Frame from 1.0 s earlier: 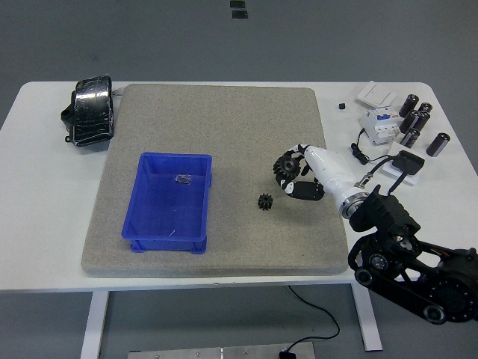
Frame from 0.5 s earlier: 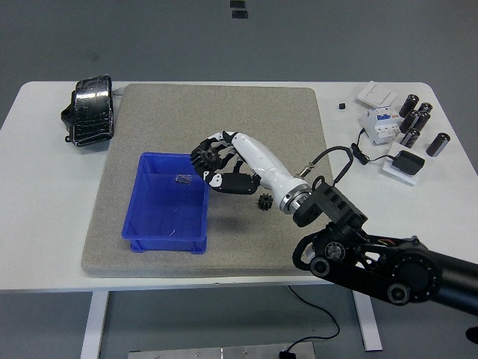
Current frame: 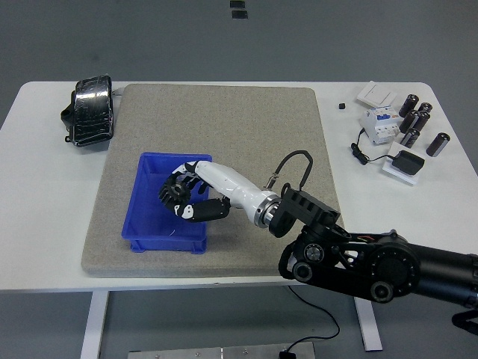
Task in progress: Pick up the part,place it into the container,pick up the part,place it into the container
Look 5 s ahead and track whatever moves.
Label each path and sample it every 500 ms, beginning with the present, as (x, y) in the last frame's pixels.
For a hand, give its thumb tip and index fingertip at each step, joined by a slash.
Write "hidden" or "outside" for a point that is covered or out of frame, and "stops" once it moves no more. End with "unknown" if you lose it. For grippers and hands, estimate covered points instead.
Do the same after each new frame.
large black gear: (174, 193) (173, 198) (178, 192) (185, 204) (181, 203) stops
white and black robot hand: (176, 208)/(171, 177) (178, 211)/(170, 182) (182, 206)/(175, 177) (181, 208)/(173, 171) (216, 177)/(217, 139) (261, 206)/(258, 168) (258, 216)/(256, 182) (262, 217)/(262, 191) (258, 215)/(260, 192) (264, 212)/(259, 194) (265, 206)/(261, 188)

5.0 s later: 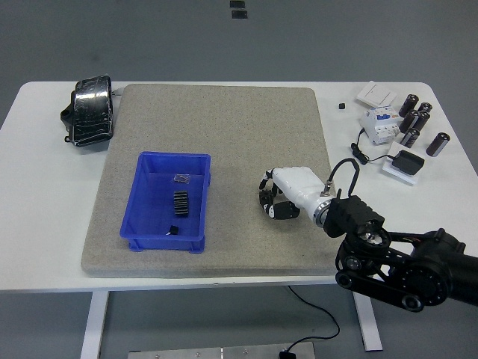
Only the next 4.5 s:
small black gear: (266, 197) (260, 185) (195, 159) (177, 188) (183, 219) (186, 232) stops
small black component with wire leads: (173, 231) (173, 231) (173, 231) (167, 229) (152, 222) (146, 220) stops
white and black robot hand: (265, 206)/(261, 188) (258, 194)/(254, 175) (195, 169)/(189, 149) (177, 188)/(168, 164) (179, 194)/(167, 164) (218, 160)/(215, 136) (310, 116)/(313, 99) (373, 117)/(377, 99) (405, 120)/(409, 98) (420, 110)/(424, 87)

